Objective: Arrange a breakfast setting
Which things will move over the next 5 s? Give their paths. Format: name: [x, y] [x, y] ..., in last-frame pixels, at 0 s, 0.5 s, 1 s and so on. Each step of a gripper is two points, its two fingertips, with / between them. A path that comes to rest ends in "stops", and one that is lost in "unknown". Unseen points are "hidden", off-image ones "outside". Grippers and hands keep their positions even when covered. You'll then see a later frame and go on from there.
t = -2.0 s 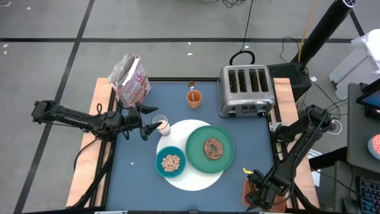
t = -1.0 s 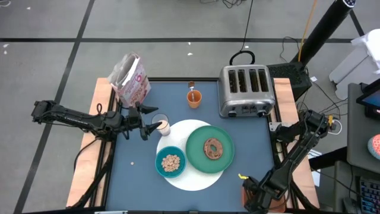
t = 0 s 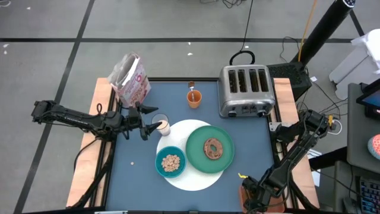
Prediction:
dark red apple: hidden hidden hidden [264, 197] [243, 177] [215, 144] [196, 117] [193, 114] [193, 115] stops
robot's left gripper: [159, 109]/[162, 123] [159, 109]/[162, 123] [159, 109]/[162, 123] [159, 109]/[162, 123] [159, 109]/[162, 123] [159, 109]/[162, 123] [159, 109]/[162, 123] [159, 108]/[162, 122] [166, 108]/[171, 124] [180, 105]/[185, 122] [183, 108]/[189, 123]
robot's right gripper: [251, 210]/[260, 199] [252, 209]/[259, 201] [256, 211]/[262, 203] [260, 207]/[267, 200] [235, 179]/[243, 176] [203, 138]/[209, 138] [189, 114]/[194, 117] [188, 112]/[193, 114] [188, 112]/[193, 116] [188, 114]/[193, 118] [188, 114]/[193, 120]

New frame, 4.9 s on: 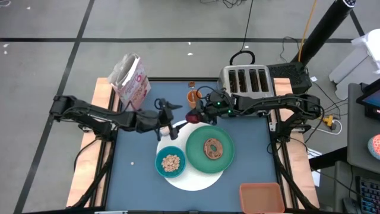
robot's left gripper: [182, 107]/[188, 122] [186, 111]/[191, 126] stops
robot's right gripper: [188, 114]/[193, 119] [187, 114]/[193, 120] [187, 113]/[192, 119] [186, 112]/[191, 119] [186, 113]/[191, 118] [186, 113]/[191, 118] [186, 112]/[190, 117] [186, 112]/[191, 116] [186, 114]/[191, 118] [186, 114]/[192, 115] [193, 114]/[196, 106]

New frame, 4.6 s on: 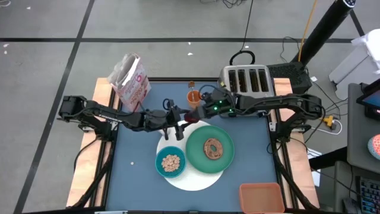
dark red apple: [191, 117] [191, 123] [191, 129] [191, 130] [191, 130] [191, 130] [191, 130] [190, 129] [190, 129] [193, 128] [192, 118]
robot's left gripper: [190, 112]/[193, 122] [188, 113]/[191, 123] [189, 124]/[190, 133] [189, 124]/[190, 133] [189, 124]/[190, 133] [189, 124]/[190, 133] [189, 124]/[190, 133] [189, 123]/[190, 133] [189, 121]/[190, 132] [186, 114]/[188, 128] [166, 102]/[169, 116]
robot's right gripper: [187, 115]/[192, 115] [195, 113]/[197, 103] [204, 140]/[196, 121] [202, 143]/[195, 124] [196, 139]/[189, 123] [194, 139]/[187, 124] [193, 135]/[187, 123] [192, 133]/[188, 123] [193, 133]/[188, 123] [195, 132]/[191, 122] [188, 115]/[186, 104]

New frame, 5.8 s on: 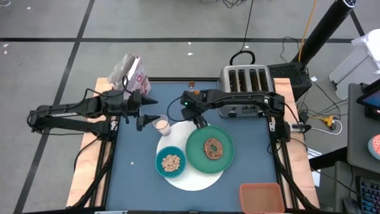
robot's right gripper: [191, 120]/[187, 111] [190, 125]/[186, 116] [190, 126]/[186, 118] [192, 128]/[188, 119] [191, 128]/[187, 119] [191, 128]/[187, 118] [191, 129]/[186, 117] [188, 128]/[182, 115] [184, 116]/[180, 102] [192, 84]/[198, 69] [192, 86]/[201, 75]

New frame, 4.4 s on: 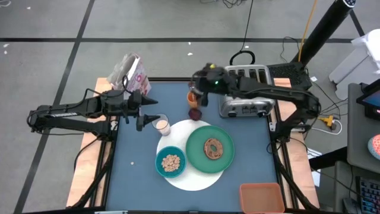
robot's left gripper: [158, 103]/[160, 116] [158, 103]/[160, 116] [158, 103]/[160, 116] [158, 103]/[160, 116] [158, 103]/[160, 117] [158, 103]/[160, 117] [158, 103]/[160, 117] [158, 103]/[160, 117] [158, 103]/[160, 117] [161, 96]/[165, 110] [170, 96]/[175, 110]
robot's right gripper: [190, 90]/[194, 74] [193, 87]/[201, 75] [193, 84]/[201, 76] [188, 82]/[197, 73] [190, 89]/[199, 81] [188, 94]/[196, 86] [186, 91]/[194, 84] [187, 96]/[193, 90] [188, 92]/[192, 89] [190, 91]/[191, 90] [191, 88]/[192, 87]

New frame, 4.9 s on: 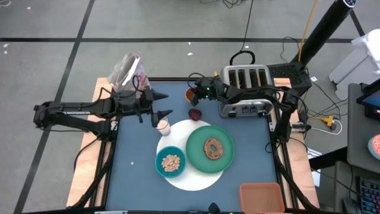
orange cup: [192, 96] [192, 97] [193, 98] [193, 100] [193, 102] [194, 104] [193, 105] stops
robot's left gripper: [168, 96]/[172, 110] [177, 93]/[182, 108] [180, 87]/[188, 98] [186, 85]/[192, 94] [191, 85]/[196, 93] [190, 86]/[194, 94] [191, 88]/[193, 97] [191, 89]/[194, 97] [191, 90]/[194, 98] [192, 93]/[193, 96] [192, 94]/[192, 94]
robot's right gripper: [191, 88]/[192, 87] [192, 91]/[193, 90] [192, 92]/[193, 91] [192, 92]/[193, 91] [191, 95]/[192, 94] [192, 96]/[192, 94] [190, 99]/[191, 98] [187, 97]/[188, 96] [187, 99]/[187, 98] [186, 100]/[186, 98] [187, 96]/[187, 95]

